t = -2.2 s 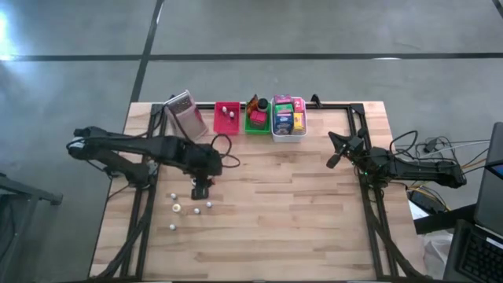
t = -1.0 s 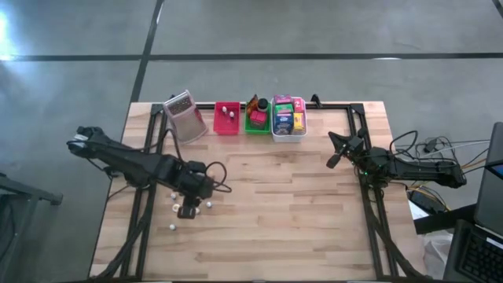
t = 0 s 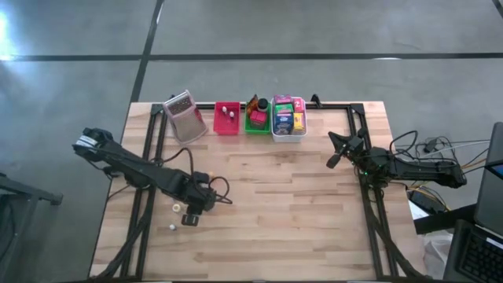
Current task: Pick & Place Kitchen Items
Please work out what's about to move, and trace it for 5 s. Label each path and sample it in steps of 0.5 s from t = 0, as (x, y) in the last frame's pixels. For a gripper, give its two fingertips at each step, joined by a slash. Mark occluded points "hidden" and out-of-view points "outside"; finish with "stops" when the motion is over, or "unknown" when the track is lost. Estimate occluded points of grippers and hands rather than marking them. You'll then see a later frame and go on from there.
robot's left gripper: (208, 204)/(206, 211) (213, 201)/(211, 209) (215, 204)/(213, 212) (217, 205)/(215, 213) (216, 205)/(214, 212) (215, 206)/(214, 211) (216, 206)/(215, 211) (220, 207)/(218, 212) (231, 194)/(230, 198) (242, 158)/(242, 163) (240, 126)/(241, 131)

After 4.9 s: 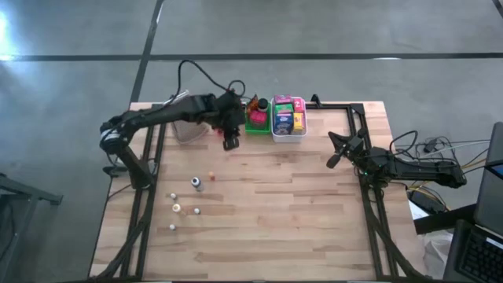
robot's left gripper: (240, 129)/(241, 133) (240, 119)/(241, 123) (234, 116)/(235, 120) (232, 118)/(233, 122) (232, 116)/(233, 119) stops

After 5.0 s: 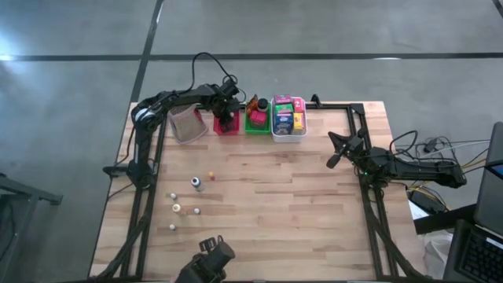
robot's left gripper: (229, 115)/(231, 120) (229, 114)/(230, 119) (228, 111)/(230, 117) (227, 108)/(229, 114) (225, 97)/(227, 103) (222, 92)/(224, 98) (226, 122)/(226, 129) (200, 152)/(202, 159) (190, 161)/(192, 169) (193, 169)/(194, 176) (195, 176)/(195, 183)

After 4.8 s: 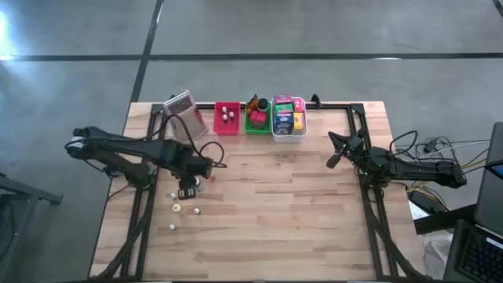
blue and white shaker bottle: (197, 184) (197, 184) (197, 184) (197, 184) (197, 184) (197, 184) (197, 184) (198, 183) (198, 183) (199, 174) (200, 169)
robot's left gripper: (194, 174)/(194, 182) (198, 177)/(198, 185) (197, 178)/(197, 185) (192, 174)/(192, 186) (193, 174)/(194, 186) (197, 176)/(197, 187) (200, 178)/(199, 188) (200, 176)/(200, 186) (200, 177)/(200, 184) (199, 173)/(199, 180) (201, 152)/(202, 159)

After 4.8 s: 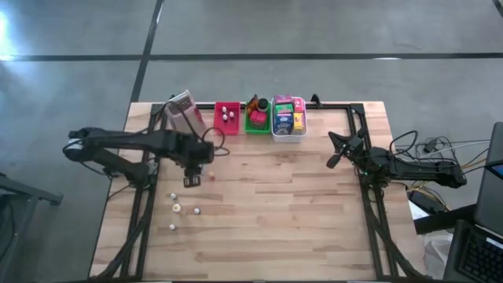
robot's left gripper: (200, 162)/(201, 169) (206, 134)/(207, 141) (225, 116)/(226, 122) (229, 108)/(230, 114) (230, 108)/(230, 114) (232, 111)/(232, 117) (234, 110)/(235, 116) (234, 109)/(235, 115) (234, 106)/(235, 111) stops

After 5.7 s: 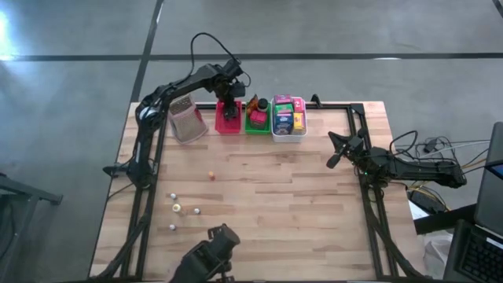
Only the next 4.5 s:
robot's left gripper: (234, 102)/(235, 108) (234, 99)/(235, 104) (235, 101)/(236, 106) (235, 98)/(237, 105) (236, 96)/(237, 105) (235, 95)/(237, 104) (235, 94)/(237, 105) (235, 88)/(237, 99) (228, 89)/(231, 100) (218, 116)/(221, 129)

